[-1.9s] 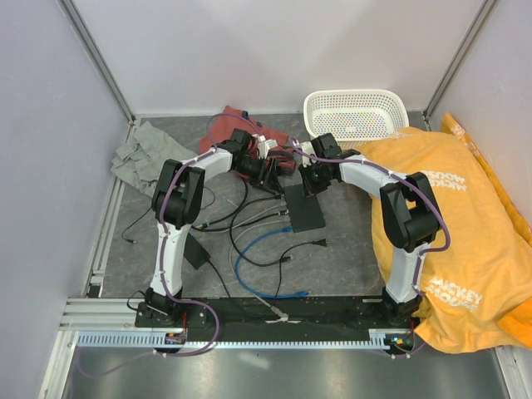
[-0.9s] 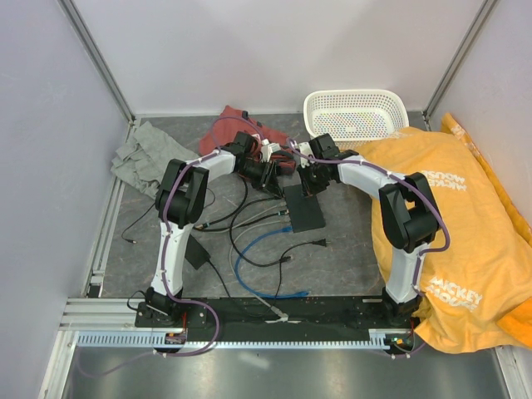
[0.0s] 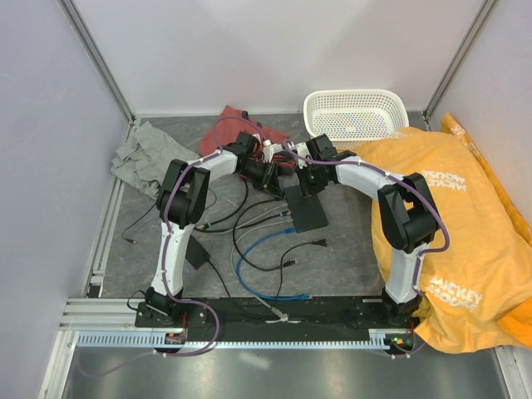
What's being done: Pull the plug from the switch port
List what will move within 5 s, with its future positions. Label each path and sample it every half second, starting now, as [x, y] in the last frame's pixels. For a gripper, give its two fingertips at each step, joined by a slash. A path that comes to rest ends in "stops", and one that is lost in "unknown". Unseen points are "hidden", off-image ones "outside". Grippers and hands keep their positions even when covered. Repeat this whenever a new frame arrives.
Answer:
black ethernet cable: [253, 236] [253, 236] [253, 236] [253, 237] [252, 252] [244, 253] [198, 239] [162, 247] [156, 247] [155, 254] [153, 256]
blue ethernet cable: [263, 269] [263, 269] [263, 269] [263, 269] [271, 278] stops
robot's left gripper: [282, 198]/[284, 198] [282, 198]/[283, 198] [282, 199]/[283, 199] [281, 199]/[282, 199] [272, 208]/[273, 208] [253, 209]/[254, 208] [200, 192]/[201, 192] [154, 201]/[154, 201] [141, 187]/[147, 189] [153, 167]/[163, 170] [234, 169]/[241, 166]
robot's right gripper: [302, 197]/[302, 197] [301, 196]/[301, 196] [299, 197]/[299, 197] [296, 198]/[296, 198] [293, 200]/[293, 200] [293, 200]/[293, 200] [293, 200]/[293, 200] [290, 198]/[290, 198] [290, 198]/[290, 198] [289, 198]/[289, 198] [293, 204]/[295, 203]

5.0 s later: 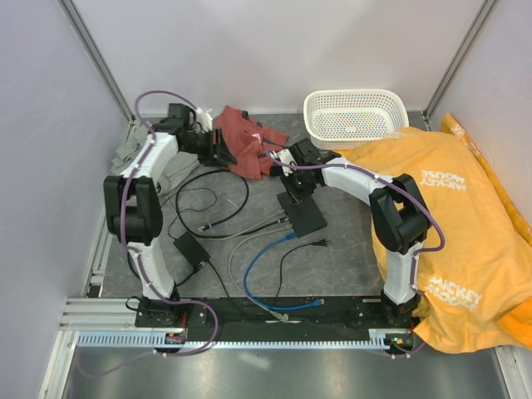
robot's left gripper: [229, 166]/[237, 163] [263, 196]/[270, 192] [278, 209]/[283, 208] [282, 211]/[286, 209] [282, 211]/[285, 210] [282, 211]/[285, 210] [282, 212]/[284, 212] stops
robot's right gripper: [292, 203]/[293, 202] [307, 215]/[307, 215] [308, 216]/[308, 216] [308, 217]/[308, 217] [308, 217]/[308, 217] [308, 217]/[308, 217] [307, 217]/[307, 217] [306, 217]/[306, 217] stops

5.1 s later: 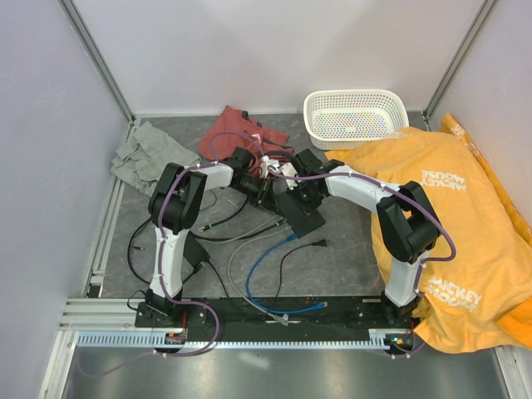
black ethernet cable: [153, 256] [153, 256] [152, 257] [147, 260] [132, 269] stops
grey ethernet cable: [224, 234] [216, 236] [198, 236] [170, 236] [147, 254] [143, 253] stops
blue ethernet cable: [274, 281] [278, 283] [280, 284] [280, 284] [279, 284] [279, 284] [280, 284] [282, 284] stops
black power adapter with cord: [191, 250] [191, 250] [185, 255] [168, 267] [147, 285] stops
robot's left gripper: [279, 215]/[280, 215] [267, 225]/[268, 225] [239, 193]/[239, 193] [162, 203]/[162, 203] [145, 224]/[150, 225] [216, 166]/[224, 170] [255, 211]/[260, 209] [271, 192]/[277, 190] [263, 200]/[269, 198] [274, 210]/[279, 209] [283, 218]/[287, 217]
robot's right gripper: [302, 215]/[302, 215] [301, 215]/[301, 215] [301, 215]/[301, 215] [300, 216]/[300, 216] [296, 213]/[296, 213] [296, 213]/[296, 213] [296, 212]/[296, 212] [301, 210]/[301, 210] [308, 209]/[308, 209] stops

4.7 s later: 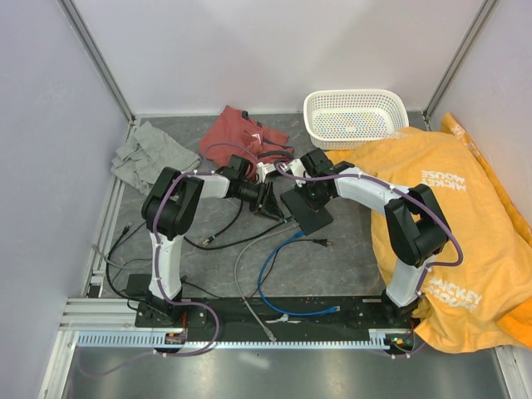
long black cable with teal plugs: [215, 219] [216, 219] [217, 219] [217, 219] [217, 219] [217, 219] [217, 219] [217, 220] [216, 222] [197, 217] [171, 224]
robot's left gripper: [279, 218]/[283, 217] [288, 221]/[292, 220] [290, 220]/[293, 219] [291, 219]/[293, 217] [291, 217]/[293, 216] [291, 217]/[293, 216] [290, 217]/[292, 216] [286, 217]/[288, 216] [285, 215]/[287, 214] [252, 198]/[253, 198] [204, 167]/[206, 168]

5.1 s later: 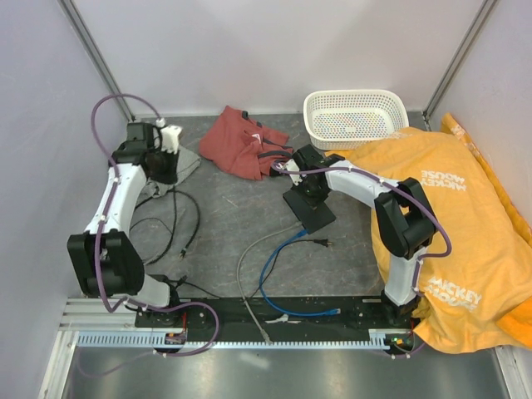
long black cable with teal plugs: [164, 228] [137, 243] [131, 242] stops
robot's left gripper: [174, 179]/[177, 179] [169, 219]/[170, 219] [194, 156]/[205, 158] [266, 189]/[274, 189] [280, 211]/[287, 211] [290, 185]/[296, 184] [284, 215]/[289, 213] [297, 221]/[303, 220] [300, 222]/[304, 220] [299, 221]/[304, 219] [300, 216]/[304, 215]

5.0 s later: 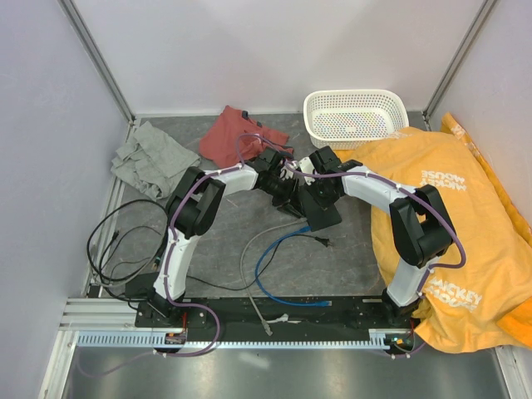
grey ethernet cable: [258, 269] [258, 269] [258, 269] [258, 269] [258, 269] [258, 269] [258, 269] [258, 269] [258, 270] [248, 272] [240, 266]
robot's left gripper: [300, 216]/[304, 215] [302, 219]/[306, 217] [305, 220]/[308, 217] [305, 220]/[308, 218] [306, 219]/[306, 219] [306, 219]/[307, 219] [306, 219]/[307, 219] [306, 220]/[306, 220] [306, 220]/[306, 220] [279, 228]/[279, 228] [275, 211]/[276, 211]

